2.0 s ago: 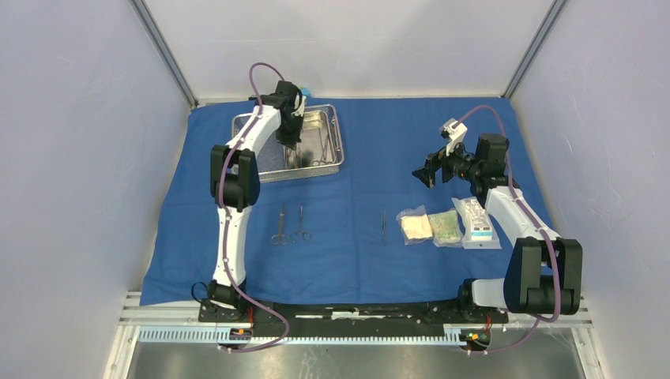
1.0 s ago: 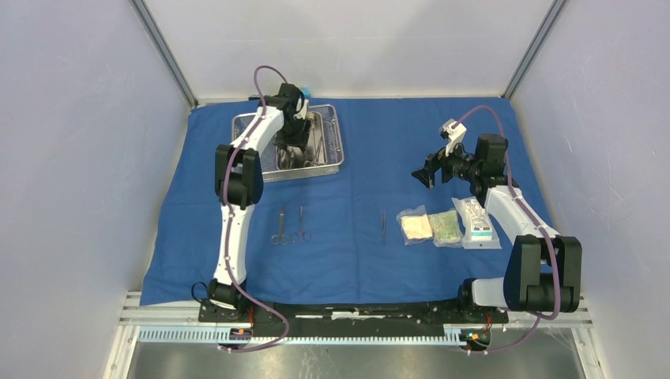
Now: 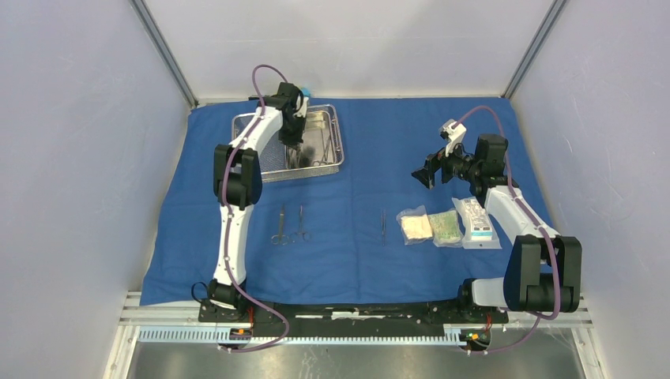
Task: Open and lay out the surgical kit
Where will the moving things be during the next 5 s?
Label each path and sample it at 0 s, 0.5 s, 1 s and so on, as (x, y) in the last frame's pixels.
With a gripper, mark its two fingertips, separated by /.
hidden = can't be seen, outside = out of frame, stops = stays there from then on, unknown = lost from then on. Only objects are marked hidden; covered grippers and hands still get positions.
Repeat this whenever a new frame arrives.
robot's left gripper: (299, 149)/(299, 149) (296, 141)/(303, 142) (292, 137)/(306, 139) (294, 141)/(305, 143) (303, 142)/(303, 142) (306, 143)/(309, 144) (301, 138)/(310, 139) (303, 143)/(311, 145) (306, 146)/(306, 146) (306, 145)/(306, 145) (307, 139)/(307, 139)

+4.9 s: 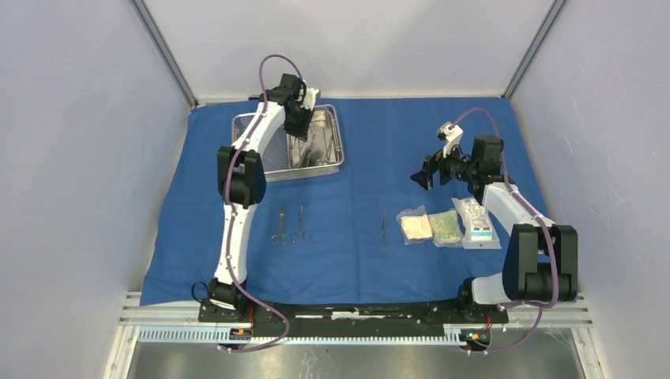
steel ring-handled forceps: (305, 136) (305, 135) (312, 117) (330, 160) (334, 189) (336, 196) (336, 196) (339, 172) (343, 141) (346, 109) (351, 112)
robot's left gripper: (307, 140)/(307, 140) (307, 139)/(307, 139) (311, 122)/(311, 122) (330, 172)/(330, 172) (331, 198)/(331, 198) (333, 200)/(333, 200) (333, 201)/(333, 201) (333, 200)/(333, 200) (322, 156)/(328, 174) (305, 122)/(316, 124) (331, 124)/(336, 129)
robot's right gripper: (411, 176)/(429, 161) (411, 176)/(429, 161) (401, 165)/(418, 147) (367, 168)/(373, 144) (356, 187)/(356, 165) (351, 195)/(350, 179) (350, 197)/(349, 186) (349, 192)/(349, 192) (353, 172)/(353, 172) (361, 112)/(361, 112) (371, 117)/(371, 117)

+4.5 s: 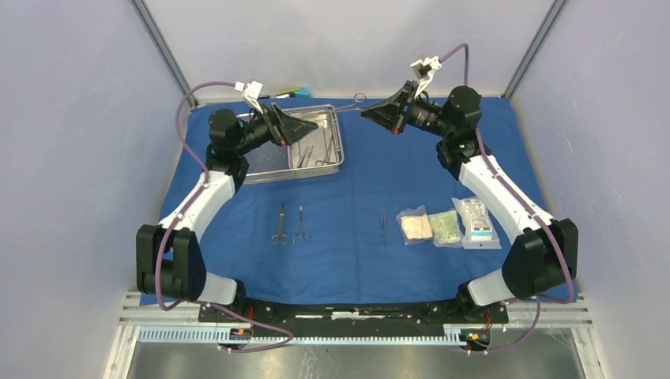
steel ring-handled forceps: (347, 107) (352, 112) (357, 118) (360, 127) (361, 141) (358, 157) (353, 170) (348, 178) (345, 155) (347, 150) (349, 150)
robot's left gripper: (305, 123)/(316, 124) (332, 124)/(337, 129) (348, 120)/(349, 124) (352, 117)/(352, 118) (354, 122)/(354, 122) (354, 149)/(354, 149) (350, 171)/(350, 171) (349, 172)/(349, 173) (334, 141)/(348, 145) (337, 137)/(354, 132) (341, 140)/(349, 137)
robot's right gripper: (362, 111)/(362, 111) (371, 117)/(371, 117) (372, 124)/(372, 124) (370, 129)/(370, 129) (366, 137)/(370, 131) (364, 170)/(369, 151) (356, 189)/(357, 177) (353, 187)/(353, 187) (352, 153)/(352, 153) stops

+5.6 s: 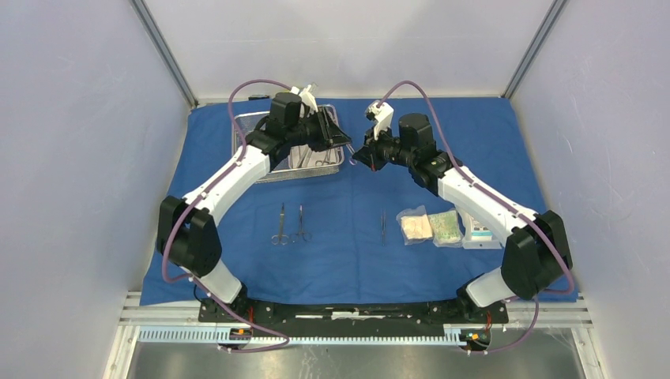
steel ring-handled forceps: (350, 150) (349, 150) (347, 150) (340, 160) (317, 184) (286, 209) (260, 230) stops
robot's left gripper: (347, 141)/(351, 140) (349, 141)/(350, 140) (349, 140)/(350, 140) (344, 146)/(346, 145) (313, 182)/(315, 182) (275, 214)/(276, 215) (266, 225)/(267, 225) stops
robot's right gripper: (353, 154)/(353, 154) (351, 155)/(352, 154) (347, 158)/(350, 155) (345, 163)/(350, 156) (361, 164)/(366, 156) (376, 170)/(382, 162) stops

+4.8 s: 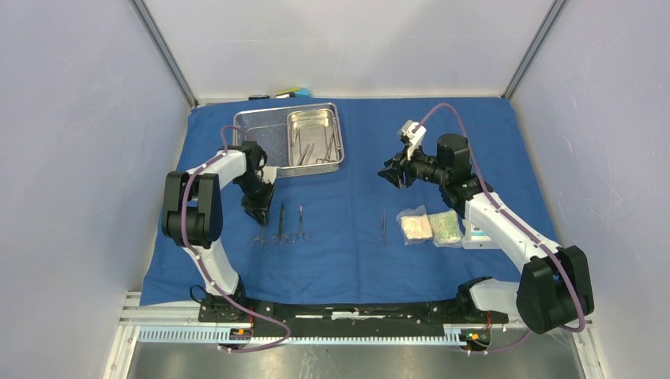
robot's left gripper: (263, 223)/(267, 224) (264, 223)/(267, 224) (266, 224)/(267, 224) (265, 223)/(266, 223) (262, 220)/(263, 220) (262, 218)/(263, 218) (258, 213)/(264, 213) (249, 170)/(275, 173) (270, 134)/(293, 133) (306, 116)/(326, 119) (294, 126)/(312, 129)
robot's right gripper: (378, 172)/(384, 163) (378, 171)/(385, 162) (380, 168)/(387, 159) (381, 170)/(388, 160) (381, 171)/(389, 161) (381, 172)/(389, 161) (381, 172)/(390, 160) (385, 167)/(404, 146) (393, 151)/(416, 131) (392, 162)/(412, 141) (389, 166)/(408, 146)

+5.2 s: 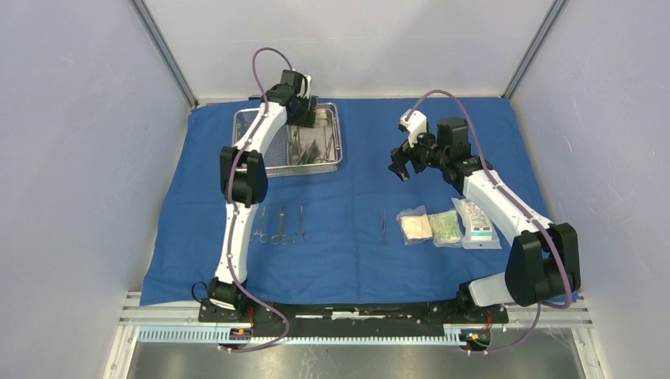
robot's left gripper: (294, 124)/(312, 127) (292, 127)/(308, 129) (301, 134)/(308, 134) (300, 129)/(311, 130) (292, 133)/(308, 134) (289, 143)/(307, 142) (287, 145)/(306, 144) (291, 151)/(304, 150) (296, 151)/(299, 151) (296, 142)/(300, 142) (302, 153)/(310, 153)

